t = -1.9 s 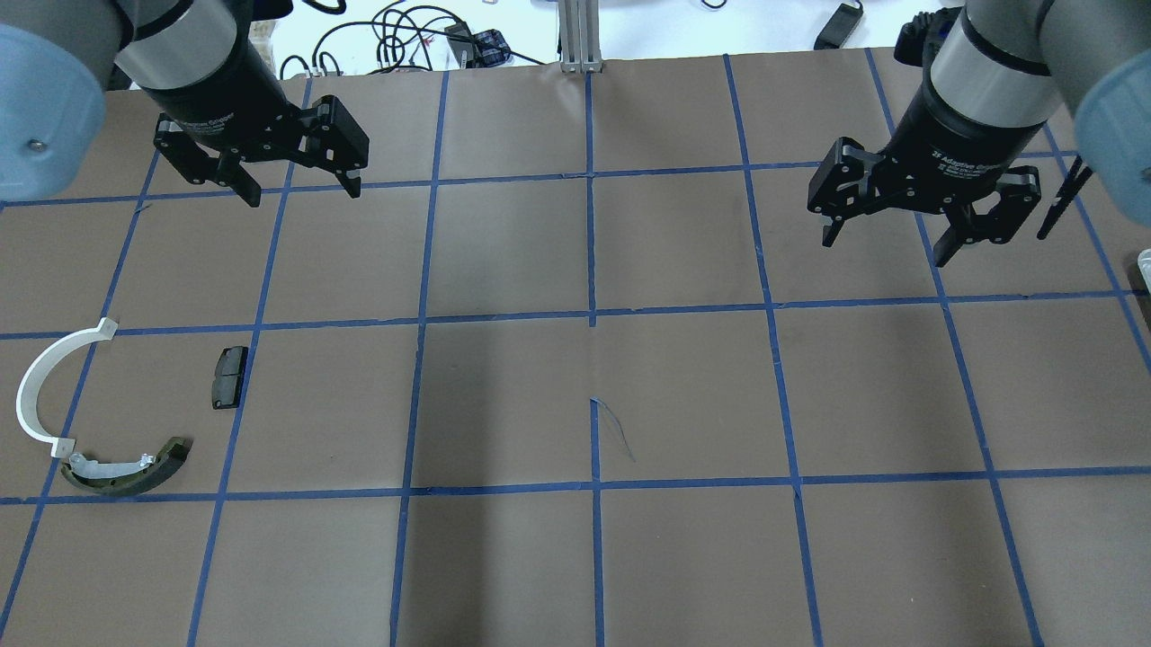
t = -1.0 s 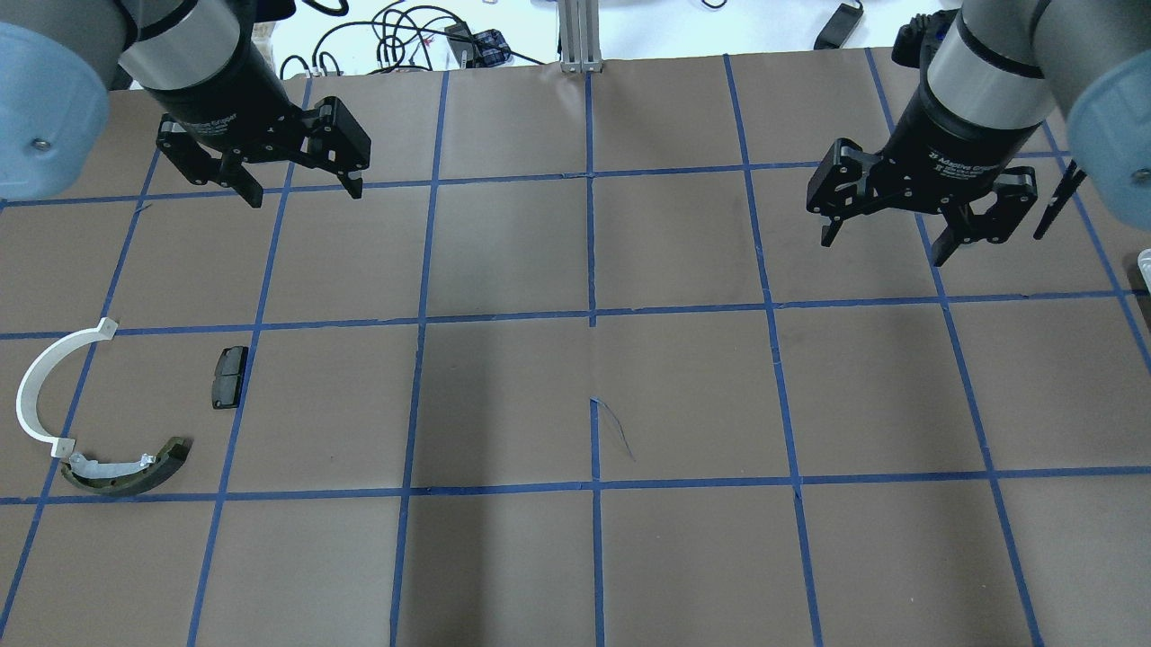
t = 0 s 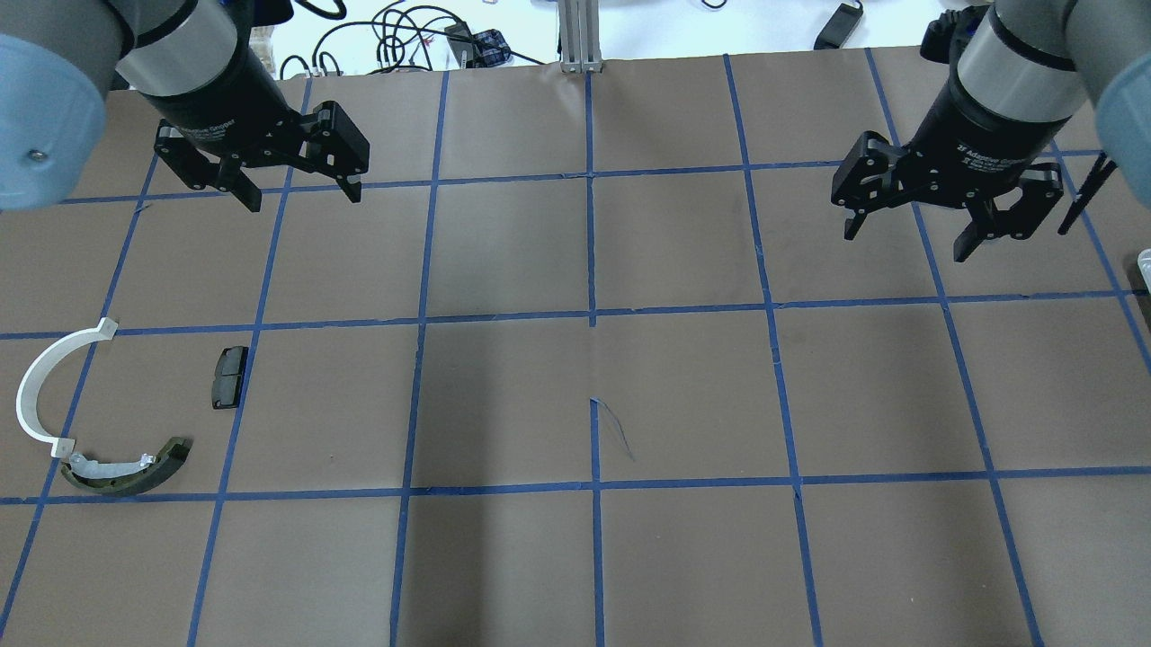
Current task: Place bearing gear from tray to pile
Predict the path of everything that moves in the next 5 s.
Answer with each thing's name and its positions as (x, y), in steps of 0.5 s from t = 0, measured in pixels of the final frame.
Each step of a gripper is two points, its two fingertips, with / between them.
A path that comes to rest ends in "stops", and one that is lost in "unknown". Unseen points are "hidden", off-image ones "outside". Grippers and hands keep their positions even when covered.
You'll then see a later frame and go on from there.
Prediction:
robot's right gripper: (852, 233)/(954, 253) (937, 226)/(1041, 243) (1133, 245)/outside outside outside outside outside outside outside outside outside

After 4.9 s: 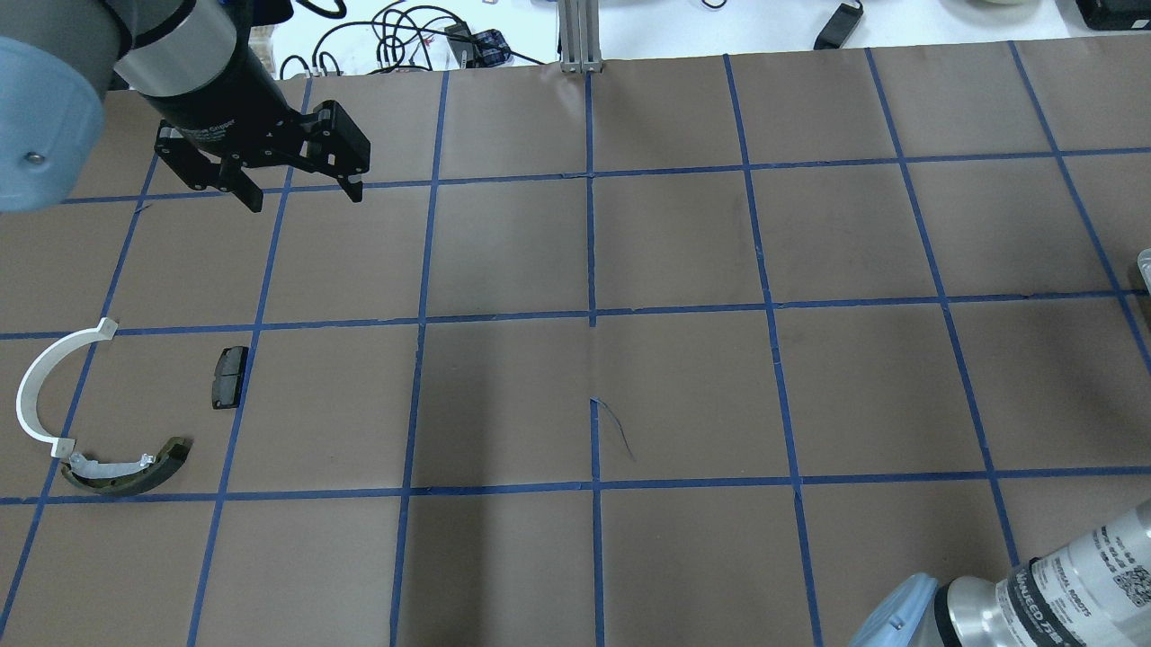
small black bearing gear: hidden hidden hidden hidden (653, 232) (616, 271) (583, 321) (572, 349) stops
robot's left gripper: (264, 204)/(355, 194) (264, 204)/(355, 194) (263, 203)/(355, 194) (264, 203)/(355, 194) (266, 204)/(357, 194) (265, 203)/(357, 193) (265, 202)/(356, 192) (265, 202)/(356, 192) (265, 203)/(356, 193) (277, 206)/(367, 195) (426, 263)/(505, 258)
robot's right gripper: outside outside (1149, 236)/outside (924, 189)/(943, 191) (712, 208)/(729, 212) (601, 263)/(617, 267) (585, 321)/(600, 324) (573, 343)/(588, 346) (559, 337)/(600, 345) (635, 268)/(703, 281) (813, 221)/(888, 236)

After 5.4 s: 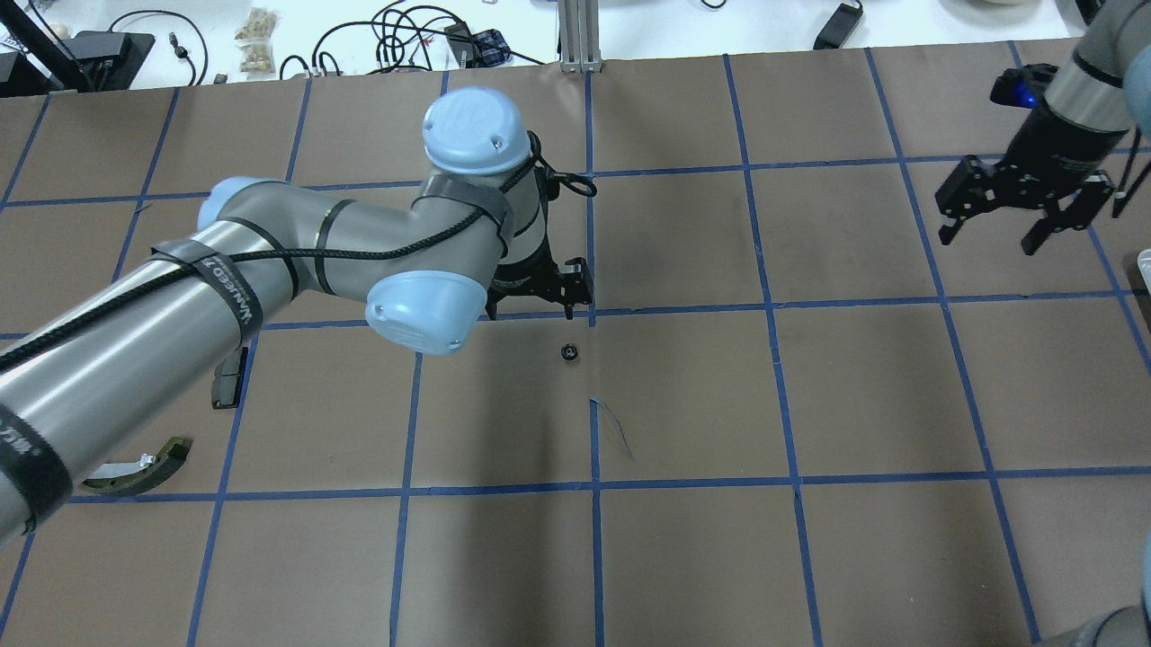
small black bearing gear: (570, 352) (570, 352) (570, 352) (570, 352) (570, 352) (510, 344) (410, 330) (278, 336) (177, 360) (164, 379) (176, 392)
robot's left gripper: (496, 311)/(566, 310) (533, 340)/(598, 336) (545, 346)/(608, 343) (555, 352)/(595, 350) (566, 356)/(583, 356) (561, 347)/(578, 347) (455, 330)/(474, 329) (272, 337)/(292, 338) (154, 365)/(173, 366) (149, 379)/(166, 380) (128, 375)/(176, 376)
robot's right gripper: (945, 237)/(1024, 247) (1137, 283)/outside outside outside outside outside outside outside outside outside outside

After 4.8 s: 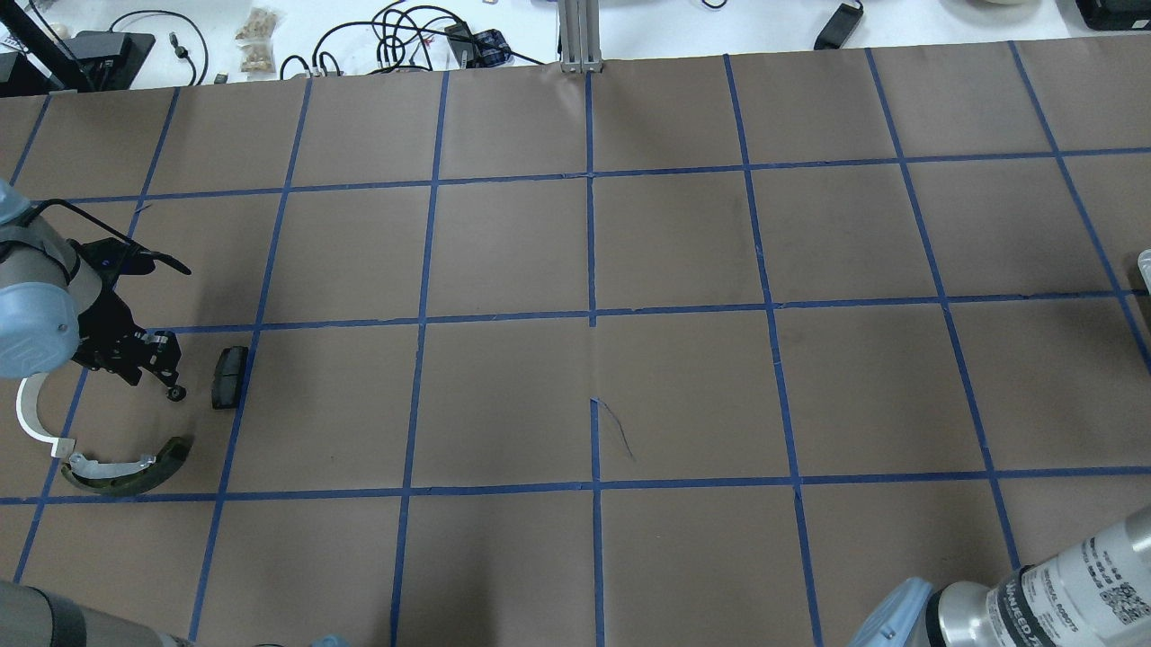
small black bearing gear: hidden hidden hidden (778, 284) (668, 319) (600, 352) (561, 385) stops
robot's left gripper: (144, 381)/(169, 381) (125, 351)/(193, 352) (186, 250)/(271, 243) (264, 192)/(357, 183) (270, 197)/(363, 189) (269, 199)/(361, 191) (267, 198)/(359, 190) (268, 198)/(360, 190) (269, 198)/(361, 190) (271, 200)/(363, 192) (337, 233)/(425, 223)
robot's right gripper: outside (1149, 284)/outside (949, 260)/(967, 263) (759, 274)/(777, 279) (637, 312)/(653, 318) (582, 362)/(597, 369) (555, 384)/(569, 391) (549, 369)/(584, 385) (609, 297)/(671, 325) (742, 262)/(821, 282) (839, 234)/(936, 247)

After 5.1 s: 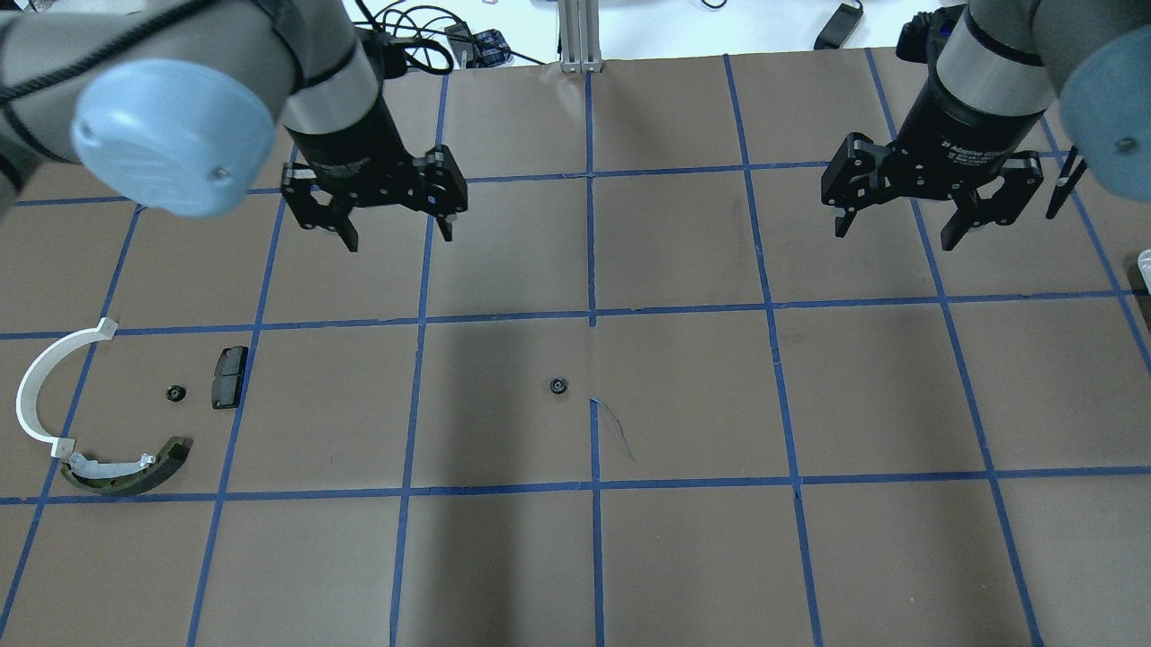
small black bearing gear: (559, 386) (559, 386) (559, 386) (559, 386) (559, 386) (530, 373) (450, 345) (277, 343) (176, 366) (152, 387) (156, 394)
robot's left gripper: (364, 248)/(449, 238) (480, 357)/(552, 348) (514, 377)/(580, 369) (527, 381)/(589, 374) (541, 388)/(576, 384) (545, 379)/(566, 378) (446, 347)/(469, 345) (262, 335)/(284, 334) (165, 368)/(186, 368) (143, 387)/(163, 387) (124, 375)/(173, 376)
robot's right gripper: (843, 230)/(942, 243) (820, 230)/(919, 240) (792, 242)/(889, 247) (791, 245)/(888, 249) (794, 252)/(891, 257) (794, 256)/(891, 261) (794, 256)/(891, 261) (805, 240)/(902, 247) (809, 230)/(906, 237) stops

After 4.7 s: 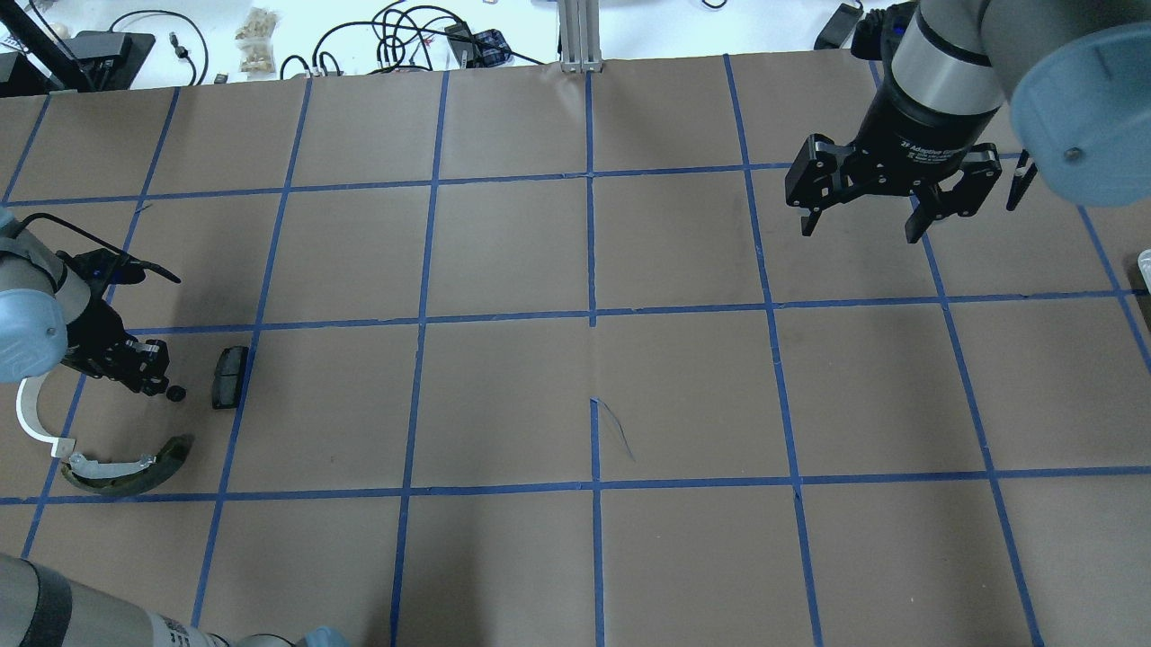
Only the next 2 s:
robot's left gripper: (141, 387)/(164, 388) (122, 354)/(183, 358) (193, 266)/(266, 265) (281, 210)/(366, 210) (290, 207)/(379, 206)

